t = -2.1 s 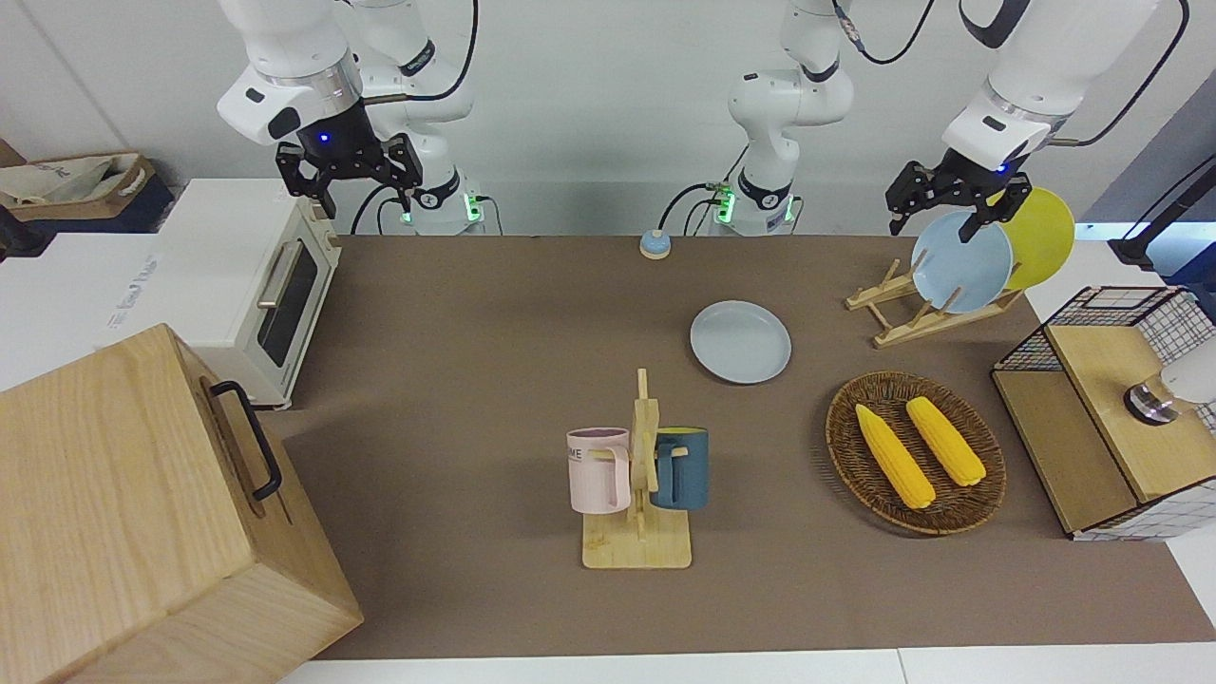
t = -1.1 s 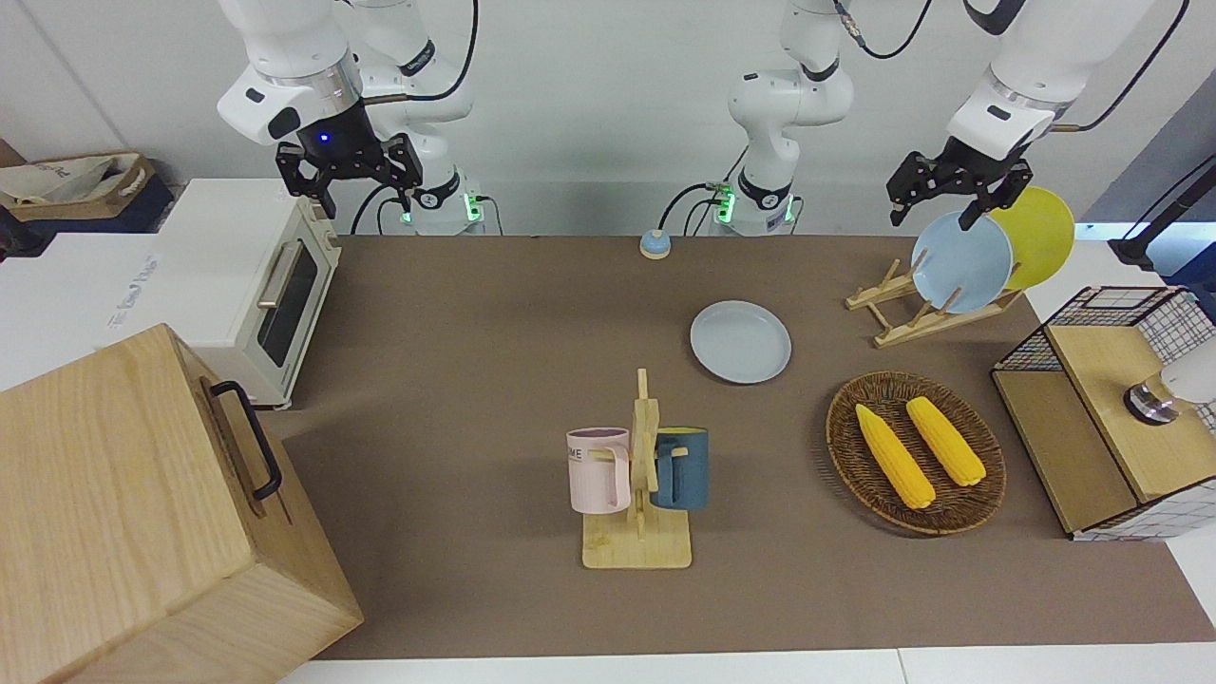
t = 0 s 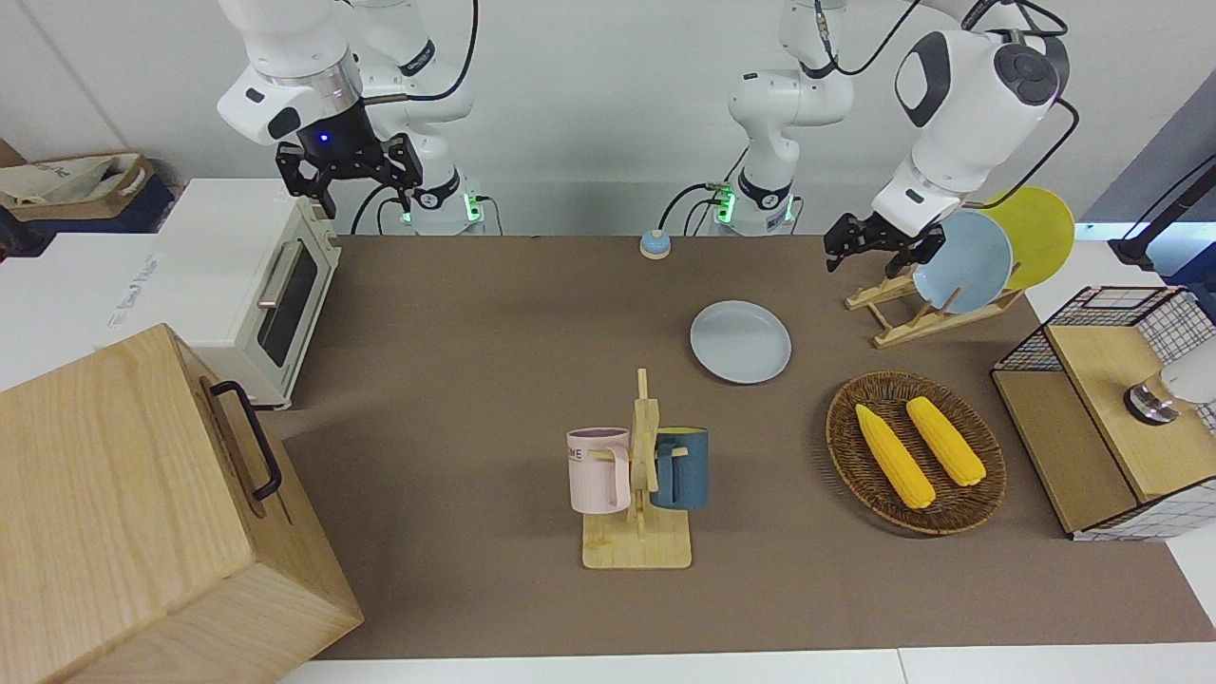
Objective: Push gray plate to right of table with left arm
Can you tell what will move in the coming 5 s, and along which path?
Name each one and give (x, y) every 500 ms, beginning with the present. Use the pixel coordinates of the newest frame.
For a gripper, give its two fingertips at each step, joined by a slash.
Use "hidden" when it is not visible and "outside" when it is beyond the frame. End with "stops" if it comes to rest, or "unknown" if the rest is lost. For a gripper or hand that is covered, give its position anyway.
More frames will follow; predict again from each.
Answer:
gray plate: (739, 342) (739, 342) (739, 342) (739, 342) (739, 342) (739, 342) (737, 342) (727, 341) (686, 336) (642, 334) (599, 340)
robot's left gripper: (832, 267)/(886, 272) (786, 288)/(836, 291) (773, 315)/(818, 317) (767, 322)/(812, 323) (764, 332)/(807, 329) (764, 334)/(795, 331) (779, 334)/(781, 334) (771, 334)/(773, 334) (728, 329)/(729, 329) (683, 329)/(684, 329) (641, 334)/(642, 334)

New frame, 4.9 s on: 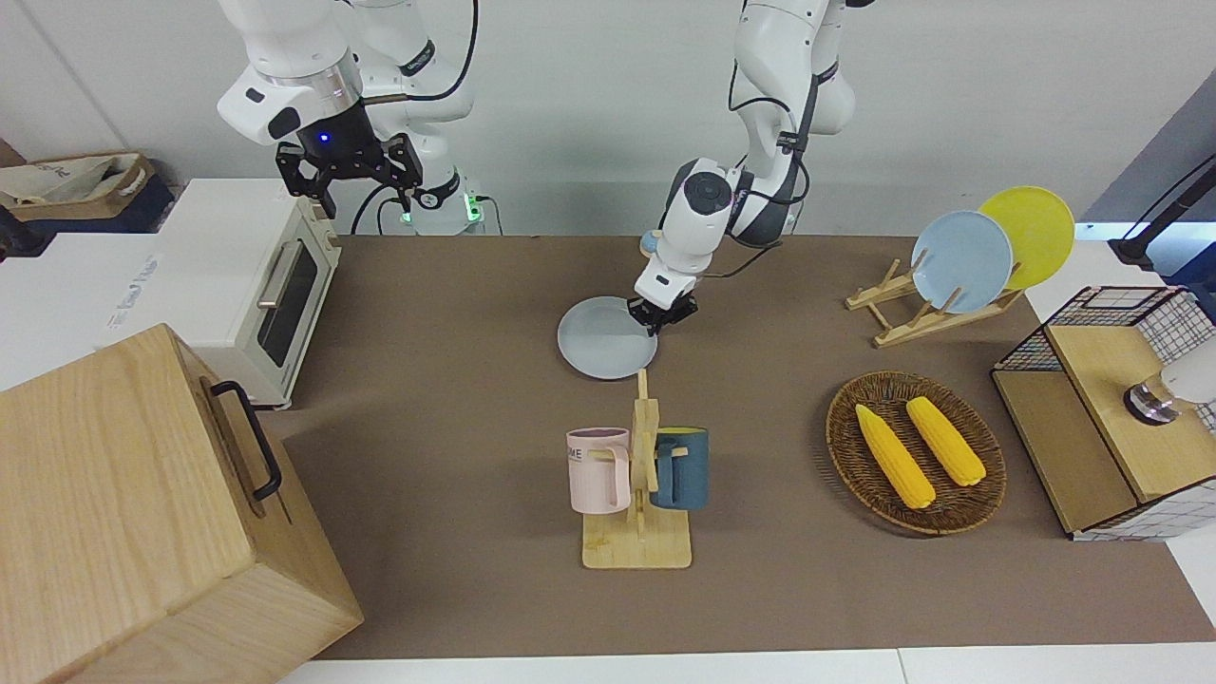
gray plate: (608, 338) (574, 344) (550, 342) stops
robot's left gripper: (651, 332)/(652, 332) (617, 336)/(618, 336) (594, 335)/(595, 335) (592, 335)/(593, 335) (587, 336)/(596, 336) (573, 334)/(615, 331) (582, 325)/(628, 322) (646, 293)/(696, 292) (738, 276)/(793, 276) (811, 261)/(868, 264) (873, 237)/(934, 242)

